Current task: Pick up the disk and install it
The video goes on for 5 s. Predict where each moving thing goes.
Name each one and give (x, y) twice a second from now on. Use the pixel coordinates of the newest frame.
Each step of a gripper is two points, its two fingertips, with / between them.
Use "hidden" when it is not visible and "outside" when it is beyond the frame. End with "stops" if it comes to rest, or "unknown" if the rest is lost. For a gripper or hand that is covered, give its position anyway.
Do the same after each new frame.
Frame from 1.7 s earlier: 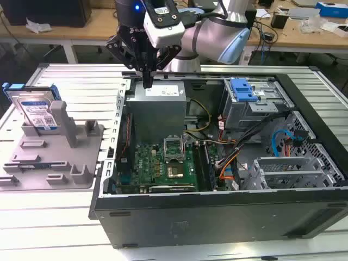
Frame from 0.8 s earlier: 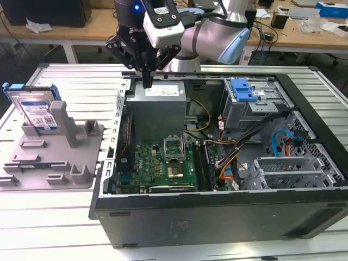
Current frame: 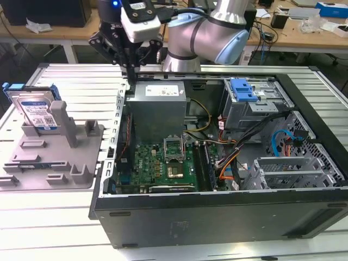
gripper: (134, 81)/(134, 81) (119, 78)/(119, 78) (108, 76)/(107, 76) (94, 73)/(94, 73) (84, 71)/(84, 71) (71, 69)/(71, 69) (57, 68)/(56, 68) (43, 68)/(43, 68) (26, 68)/(26, 68) (13, 67)/(13, 67) (13, 67)/(12, 67)

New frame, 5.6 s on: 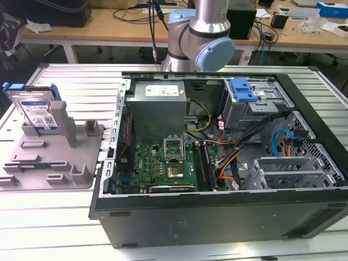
gripper: (13, 67)/(12, 67) (13, 67)/(12, 67) (12, 67)/(12, 67) (12, 67)/(12, 67) (13, 67)/(10, 67) (20, 65)/(3, 69) (21, 64)/(1, 69) (20, 64)/(1, 70) (19, 64)/(1, 71) stops

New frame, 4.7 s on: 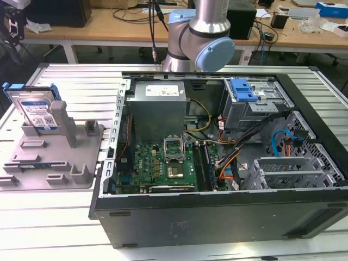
gripper: (18, 64)/(2, 72) (17, 64)/(2, 73) (16, 64)/(3, 74) (15, 65)/(4, 75) (14, 65)/(5, 75) (14, 65)/(5, 75) (16, 65)/(7, 74) (20, 65)/(12, 74) (21, 65)/(12, 74) (20, 65)/(12, 74) (18, 65)/(10, 74)

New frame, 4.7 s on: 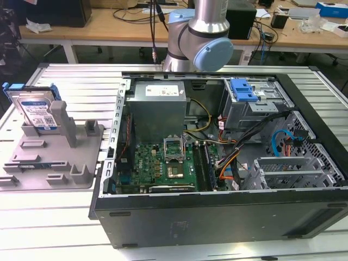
gripper: (19, 65)/(10, 74) (18, 65)/(10, 74) (18, 65)/(10, 75) (17, 66)/(9, 76) (18, 68)/(10, 77) (18, 69)/(10, 79) (17, 70)/(9, 80) (17, 72)/(8, 81) (16, 73)/(8, 82) stops

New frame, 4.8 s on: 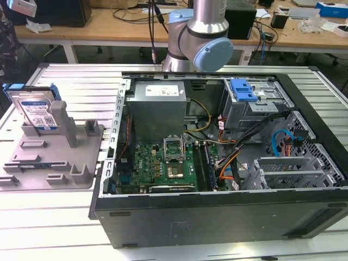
gripper: (17, 74)/(9, 84) (17, 75)/(10, 85) (19, 76)/(11, 86) (19, 78)/(12, 88) (20, 79)/(12, 89) (21, 82)/(14, 92) (22, 83)/(15, 93) (23, 85)/(16, 95) (23, 86)/(16, 96) (24, 87)/(17, 97) (24, 88)/(18, 98)

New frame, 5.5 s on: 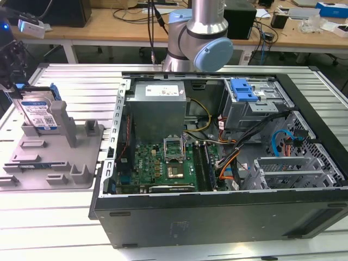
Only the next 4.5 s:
gripper: (25, 89)/(18, 99) (26, 90)/(19, 100) (26, 91)/(19, 101) (26, 92)/(20, 102) (27, 93)/(20, 103) (27, 94)/(21, 104) stops

